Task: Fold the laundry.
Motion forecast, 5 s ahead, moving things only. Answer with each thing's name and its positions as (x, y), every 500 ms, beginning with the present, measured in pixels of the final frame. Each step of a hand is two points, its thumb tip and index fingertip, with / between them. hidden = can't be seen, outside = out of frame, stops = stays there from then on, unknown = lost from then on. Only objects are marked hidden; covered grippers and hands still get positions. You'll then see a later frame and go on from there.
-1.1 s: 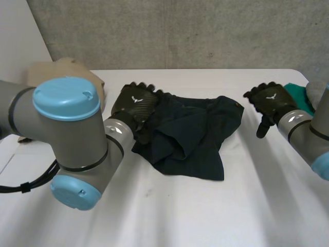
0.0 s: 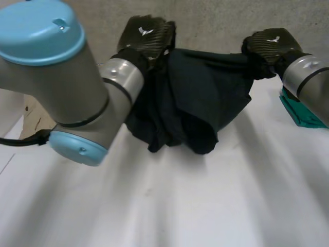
dark navy shorts: (188, 95) (180, 121) (175, 136) (174, 115) (170, 62) (159, 85) (170, 142) (170, 143) (169, 140) (168, 129) (169, 96)
left gloved robot hand: (161, 69)/(171, 54) (144, 107)/(155, 68) (138, 141)/(149, 102) (145, 157)/(154, 139) outside outside (98, 37)/(94, 0) (126, 207)/(144, 163) (130, 205)/(141, 184) (115, 165)/(124, 150) (82, 87)/(94, 69)
right gloved robot hand: (255, 75)/(246, 58) (252, 98)/(232, 64) (241, 118)/(219, 83) (226, 129)/(212, 105) outside outside (214, 66)/(209, 17) (247, 166)/(225, 134) (237, 158)/(220, 138) (248, 142)/(233, 126) (271, 93)/(258, 77)

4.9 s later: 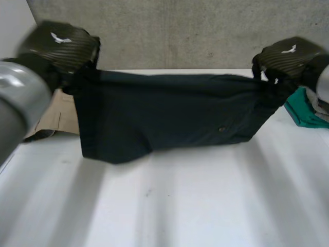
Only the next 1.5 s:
dark navy shorts: (167, 111) (179, 36) (181, 92) (182, 126)
left gloved robot hand: (82, 87)/(94, 69) outside outside (121, 170)/(134, 154)
right gloved robot hand: (271, 93)/(258, 77) outside outside (248, 153)/(234, 138)

